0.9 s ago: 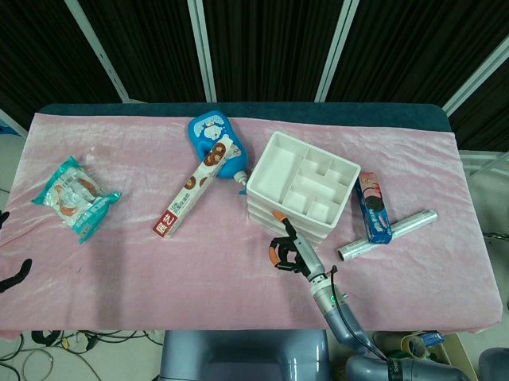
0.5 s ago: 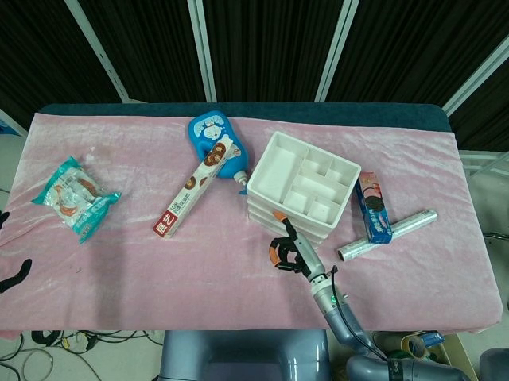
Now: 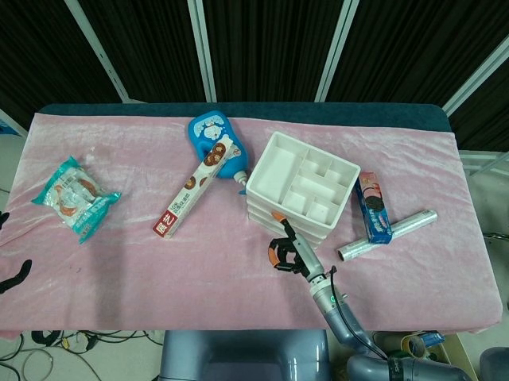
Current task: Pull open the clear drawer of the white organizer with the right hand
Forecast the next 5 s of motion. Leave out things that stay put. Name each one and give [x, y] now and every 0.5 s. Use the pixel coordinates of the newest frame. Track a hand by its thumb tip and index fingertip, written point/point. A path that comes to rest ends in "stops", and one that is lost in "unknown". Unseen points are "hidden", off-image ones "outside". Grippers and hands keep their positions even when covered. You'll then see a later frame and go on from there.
clear plastic drawer: [298, 196] [295, 201] [292, 208] [287, 217] [282, 225] [280, 230] [279, 232] [282, 232] stops
right robot hand: [270, 249]/[273, 213] [268, 254]/[269, 218] [264, 262]/[264, 225] [259, 272]/[258, 234] [255, 282]/[253, 243] [254, 290]/[251, 250] [257, 295]/[253, 256] [270, 296]/[265, 259] [323, 285]/[322, 250] [400, 271]/[414, 225] [427, 274]/[437, 226]

